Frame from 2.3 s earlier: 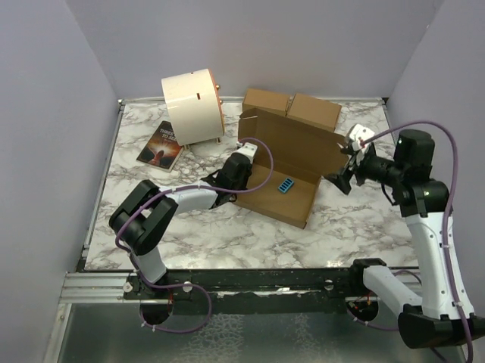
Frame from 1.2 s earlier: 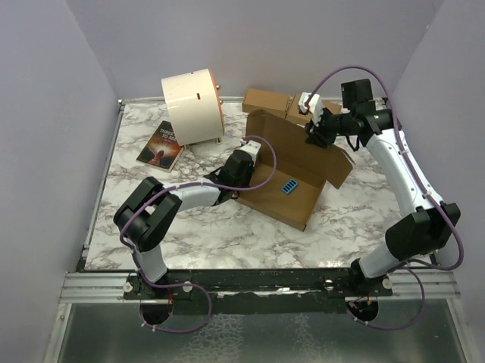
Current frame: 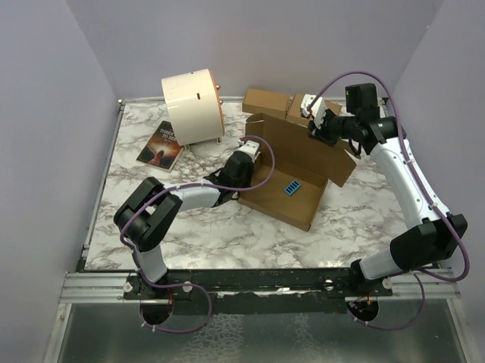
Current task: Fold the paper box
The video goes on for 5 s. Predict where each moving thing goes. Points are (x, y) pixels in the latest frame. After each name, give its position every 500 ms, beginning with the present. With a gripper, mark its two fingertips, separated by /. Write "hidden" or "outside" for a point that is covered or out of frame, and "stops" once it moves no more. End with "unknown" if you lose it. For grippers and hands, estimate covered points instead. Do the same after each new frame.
brown cardboard box with lid: (293, 169) (293, 169) (292, 171) (291, 171) (291, 172) (291, 173) (290, 174) (286, 166) (283, 161) stops
small blue brick: (292, 188) (292, 188) (291, 189) (289, 189) (290, 190) (290, 191) (290, 191) (288, 186) (286, 180) (284, 177) (283, 181)
robot's left gripper: (246, 174)/(249, 175) (243, 175)/(250, 178) (245, 180)/(245, 180) (241, 182)/(245, 183) (238, 179)/(246, 182) (240, 177)/(249, 180) (245, 184)/(246, 184) (243, 183)/(244, 183) (241, 183)/(241, 183) stops
robot's right gripper: (309, 135)/(310, 134) (309, 135)/(309, 134) (308, 135)/(309, 134) (307, 136)/(308, 134) (307, 136)/(308, 134) (307, 136)/(307, 135) (306, 138)/(306, 137) (301, 142)/(312, 117) (337, 138)/(357, 118) (329, 137)/(345, 120) (324, 138)/(337, 141)

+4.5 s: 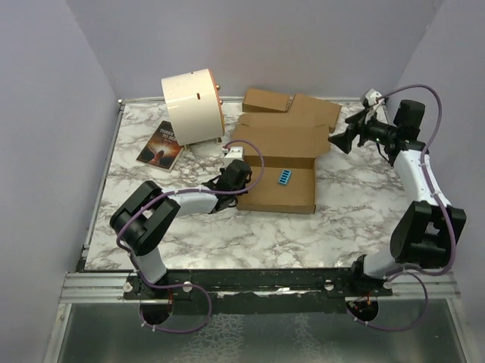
robot's left gripper: (239, 182)/(239, 182) (238, 183)/(238, 183) (238, 184)/(239, 184) (239, 183)/(239, 183) (238, 183)/(239, 183) (238, 183)/(238, 183) (237, 188)/(240, 188) (234, 189)/(239, 190) (233, 187)/(240, 187) (230, 183)/(240, 184) (197, 170)/(219, 172)
robot's right gripper: (329, 138)/(345, 120) (324, 138)/(337, 141) (325, 138)/(330, 143) (323, 140)/(324, 140) (332, 129)/(332, 129) (332, 140)/(333, 140) stops

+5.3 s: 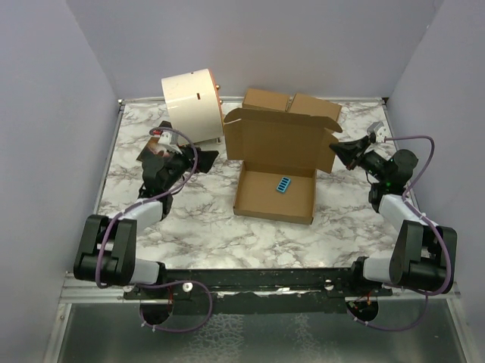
brown cardboard box with lid: (280, 163) (280, 163) (280, 163) (282, 162) (279, 159) (278, 157) (280, 160) (283, 163) (284, 167) (285, 169) (283, 172)
robot's left gripper: (201, 148)/(217, 151) (220, 125)/(227, 130) (228, 128)/(230, 129) (237, 131)/(237, 131) (237, 133)/(237, 133) (237, 132)/(237, 132) (241, 137)/(242, 137) (244, 142)/(245, 142) (248, 146)/(248, 146) (247, 149)/(247, 149) (246, 159)/(246, 159)
robot's right gripper: (332, 144)/(332, 143) (331, 144)/(332, 143) (331, 144)/(332, 143) (331, 143)/(332, 143) (324, 138)/(325, 137) (319, 134)/(320, 133) (321, 137)/(322, 136) (324, 139)/(325, 138) (324, 145)/(325, 145) (321, 149)/(322, 148) (318, 160)/(320, 160)

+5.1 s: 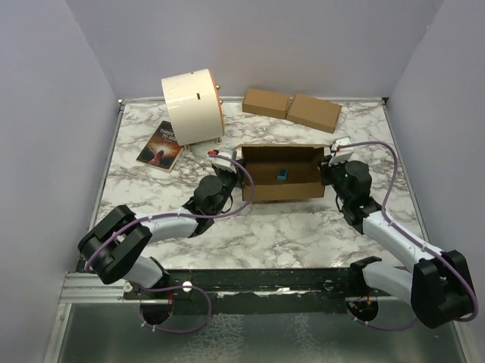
brown cardboard box with lid: (283, 172) (280, 181) (279, 186) stops
robot's left gripper: (246, 160)/(246, 160) (247, 166)/(247, 166) (246, 176)/(246, 177) (246, 178)/(246, 178) (246, 180)/(246, 180) (245, 182)/(245, 183) stops
robot's right gripper: (318, 162)/(320, 161) (319, 169)/(320, 168) (314, 180)/(318, 177) (316, 186)/(320, 182) (316, 192)/(322, 186) (316, 195)/(326, 183) (318, 206)/(328, 187) (323, 219)/(325, 196) (324, 231)/(322, 208) (309, 214)/(307, 189) (293, 194)/(293, 172)

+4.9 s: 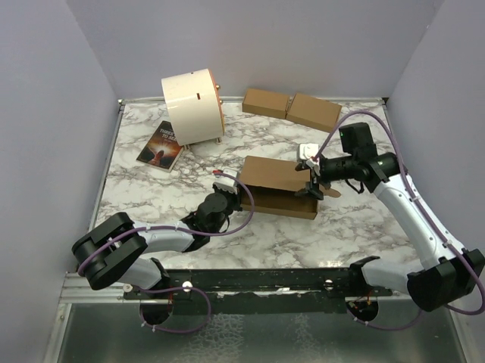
robot's left gripper: (243, 186)/(243, 186) (243, 186)/(243, 186) (243, 186)/(243, 186) (243, 186)/(243, 186) (240, 187)/(244, 189) (232, 195)/(239, 198) (237, 183)/(244, 186) (243, 183)/(248, 185) (246, 192)/(251, 194) stops
robot's right gripper: (295, 193)/(295, 170) (289, 195)/(289, 179) (289, 192)/(289, 183) (290, 183)/(290, 182) (291, 184)/(291, 183) (291, 188)/(291, 187) (292, 195)/(292, 194) (293, 209)/(293, 207) (293, 221)/(292, 210) (305, 194)/(307, 186) (314, 190)/(315, 189)

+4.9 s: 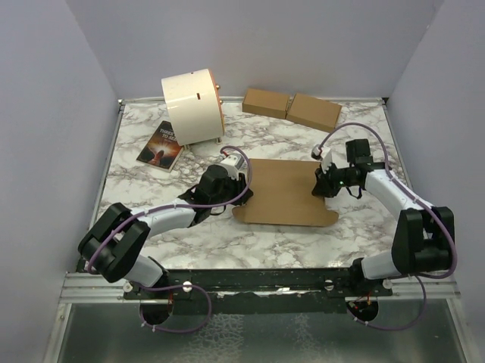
robot's left gripper: (248, 192)/(253, 193) (248, 188)/(255, 190) (228, 190)/(248, 195) (227, 192)/(244, 193) (227, 195)/(244, 195) (228, 195)/(244, 194) (232, 191)/(248, 190) (232, 194)/(249, 193) (238, 193)/(252, 191) (250, 197)/(259, 194) (251, 196)/(258, 192)
robot's right gripper: (313, 192)/(314, 191) (317, 182)/(321, 177) (327, 180)/(333, 180) (324, 184)/(327, 186) stops

